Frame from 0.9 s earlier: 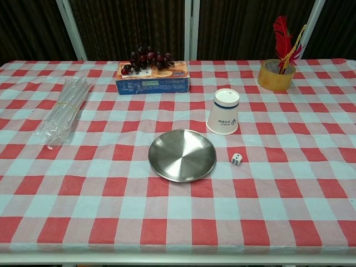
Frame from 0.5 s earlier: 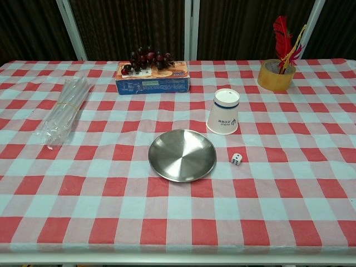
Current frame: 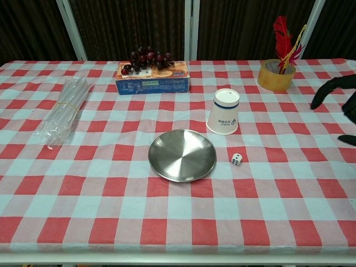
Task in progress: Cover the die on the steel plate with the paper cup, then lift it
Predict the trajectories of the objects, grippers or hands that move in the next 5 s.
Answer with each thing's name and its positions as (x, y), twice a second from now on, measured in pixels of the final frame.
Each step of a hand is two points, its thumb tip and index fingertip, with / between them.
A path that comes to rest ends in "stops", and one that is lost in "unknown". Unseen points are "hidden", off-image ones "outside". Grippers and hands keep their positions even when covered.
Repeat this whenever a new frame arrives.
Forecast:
white die: (236, 159) (236, 159) (235, 158) (220, 153) (186, 154) (176, 151) (176, 151) (176, 151) hidden hidden hidden
white paper cup: (224, 112) (224, 112) (224, 112) (224, 112) (224, 112) (224, 112) (224, 112) (214, 109) (190, 125) (177, 146) (180, 147)
five-fingered robot hand: (339, 137)/(313, 108) (258, 165)/(239, 149) (242, 163)/(228, 151) (224, 156)/(214, 148) (203, 145)/(184, 126) (228, 101)/(207, 53) (228, 113)/(212, 76) (216, 110)/(205, 85) (191, 127)/(177, 107) (178, 149)/(162, 129) (178, 155)/(161, 135)

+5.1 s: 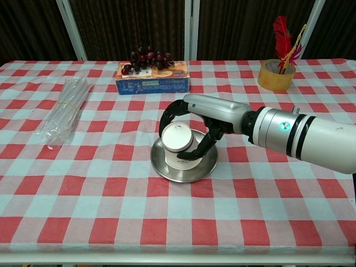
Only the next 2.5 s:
white paper cup: (181, 146) (180, 146) (179, 142) (182, 140) (187, 132) (217, 111)
five-fingered robot hand: (178, 156)/(161, 136) (180, 151)/(163, 132) (179, 145)/(164, 127) (181, 144)/(166, 126) (183, 138)/(169, 120) (212, 107)/(199, 77)

